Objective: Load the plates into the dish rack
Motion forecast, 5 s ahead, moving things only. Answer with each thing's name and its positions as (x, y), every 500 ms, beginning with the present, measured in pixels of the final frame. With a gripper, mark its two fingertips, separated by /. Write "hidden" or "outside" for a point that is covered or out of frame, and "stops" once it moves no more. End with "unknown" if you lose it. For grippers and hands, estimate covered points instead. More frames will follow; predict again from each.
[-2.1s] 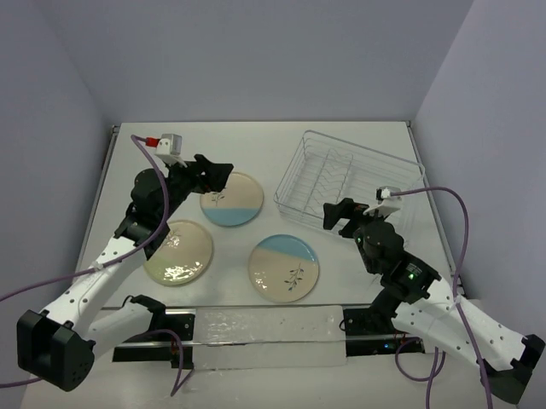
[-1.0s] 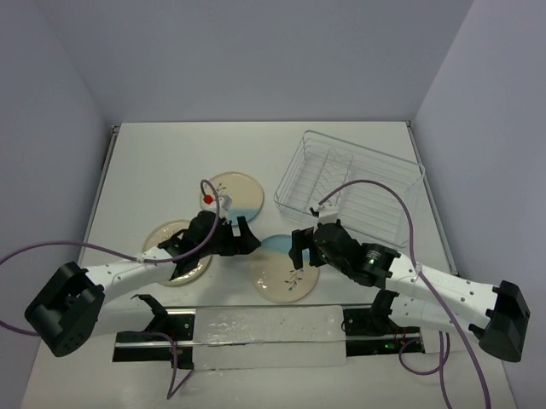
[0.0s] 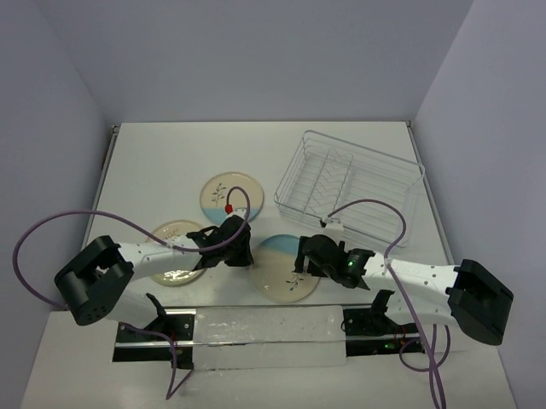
blue and cream plate: (285, 268) (285, 268) (285, 268) (280, 259) (266, 253) (269, 245) (280, 205) (304, 147) (338, 128) (343, 136) (340, 142)
robot's left gripper: (250, 261)/(252, 261) (252, 261)/(253, 261) (253, 260)/(254, 260) (248, 260)/(249, 260) (247, 264)/(247, 264) (247, 260)/(247, 260) (219, 221)/(244, 215) (203, 209)/(228, 201) (207, 189)/(232, 183) (211, 187)/(236, 182) (212, 188)/(237, 183)
robot's right gripper: (297, 263)/(321, 266) (301, 265)/(318, 266) (301, 264)/(318, 263) (293, 246)/(309, 245) (266, 235)/(279, 234) (273, 238)/(276, 238) (281, 190)/(285, 188) (309, 124)/(313, 122) (335, 113)/(338, 110) (337, 122)/(339, 118) (335, 128)/(336, 125)

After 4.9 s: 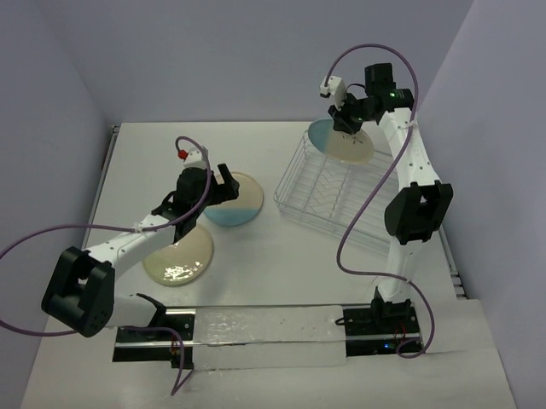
robot's left gripper: (212, 188)/(237, 183) (214, 188)/(239, 183) (215, 188)/(240, 184) (216, 188)/(241, 184) (216, 186)/(241, 182) (207, 187)/(231, 179) (176, 153)/(201, 144) (174, 122)/(198, 124) (186, 162)/(206, 164) (193, 180)/(214, 182) (199, 184)/(207, 185)
robot's right gripper: (335, 128)/(336, 125) (334, 136)/(336, 133) (331, 139)/(333, 136) (330, 141)/(338, 130) (335, 128)/(353, 115) (339, 101)/(367, 91) (282, 108)/(310, 100) (243, 194)/(269, 189) (234, 203)/(262, 205) (236, 203)/(262, 208) (237, 203)/(262, 210)

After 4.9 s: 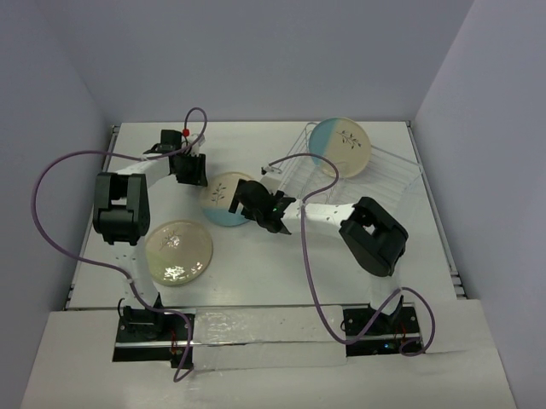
blue and cream plate: (232, 199) (232, 199) (231, 199) (228, 192) (221, 181) (218, 176) (221, 171) (229, 149) (265, 124) (329, 125) (330, 138)
robot's left gripper: (197, 183)/(207, 184) (205, 184)/(205, 184) (205, 184)/(205, 184) (203, 182)/(204, 182) (196, 179)/(197, 179) (197, 179)/(197, 179) (199, 179)/(199, 179) (161, 151)/(186, 146) (140, 169)/(163, 154) (142, 194)/(160, 175) (137, 208)/(153, 186)
robot's right gripper: (236, 203)/(261, 210) (238, 206)/(263, 214) (233, 203)/(257, 212) (230, 191)/(255, 200) (225, 173)/(247, 183) (210, 151)/(227, 161) (223, 171)/(225, 173) (229, 160)/(232, 160) (290, 90)/(293, 87) (334, 121)/(336, 118) (337, 139)/(338, 136)

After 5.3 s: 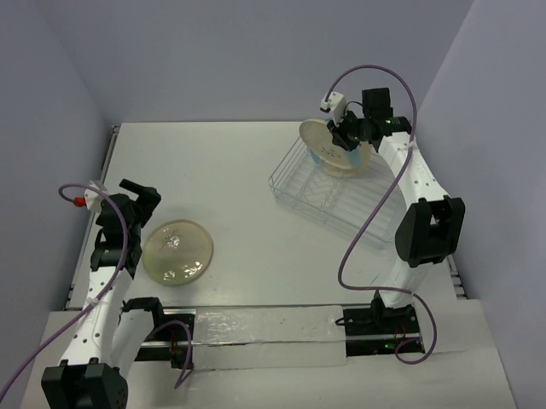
robot's left gripper: (136, 211)/(152, 188) (137, 212)/(153, 190) (138, 212)/(155, 190) (140, 212)/(157, 190) (142, 213)/(159, 191) (143, 213)/(159, 190) (142, 214)/(158, 191) (136, 245)/(146, 217) (142, 260)/(153, 233) (149, 264)/(158, 238) (140, 271)/(147, 243)
robot's right gripper: (334, 141)/(336, 139) (332, 141)/(333, 139) (332, 149)/(334, 146) (335, 148)/(336, 145) (335, 150)/(336, 147) (336, 144)/(348, 131) (341, 130)/(358, 117) (324, 103)/(352, 90) (249, 130)/(273, 118) (224, 145)/(248, 141) (206, 195)/(227, 188)

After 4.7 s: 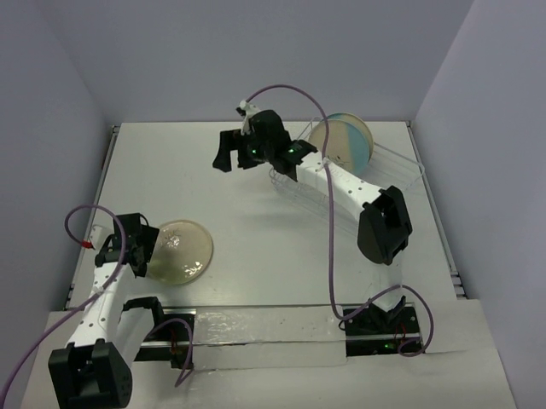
green and cream plate: (177, 252) (178, 252) (181, 249) (184, 241) (183, 235) (183, 234) (176, 229) (174, 225) (187, 217) (266, 116) (324, 138)
robot's left gripper: (143, 264)/(153, 236) (140, 276)/(146, 247) (144, 270)/(150, 251) (149, 259)/(151, 253) (151, 254)/(152, 250) (151, 253)/(152, 250) (149, 251)/(150, 249) (153, 245)/(154, 245) (150, 240)/(163, 216) (144, 225)/(155, 201) (144, 222)/(157, 198)
robot's right gripper: (214, 165)/(237, 160) (202, 196)/(223, 190) (201, 201)/(221, 195) (193, 217)/(213, 211) (191, 221)/(209, 215) (201, 216)/(207, 214) (189, 206)/(194, 204) (179, 221)/(182, 219) (189, 209)/(191, 207) (269, 112)/(273, 109) (325, 130)/(328, 127)

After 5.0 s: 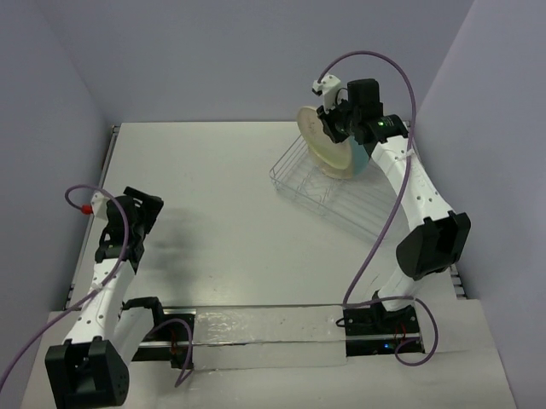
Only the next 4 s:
green and cream plate: (324, 138) (339, 141) (332, 151) (328, 153) (323, 153) (329, 153) stops
robot's left gripper: (144, 222)/(157, 198) (149, 214)/(164, 191) (147, 212)/(162, 188) (147, 211)/(163, 188) (148, 213)/(165, 190) (150, 212)/(167, 189) (147, 205)/(164, 182) (144, 181)/(162, 160) (152, 180)/(172, 163)
robot's right gripper: (325, 130)/(328, 127) (337, 133)/(340, 130) (332, 142)/(334, 139) (328, 145)/(331, 143) (324, 146)/(327, 143) (321, 150)/(337, 137) (346, 110)/(374, 103) (376, 132)/(406, 145) (373, 173)/(397, 191)

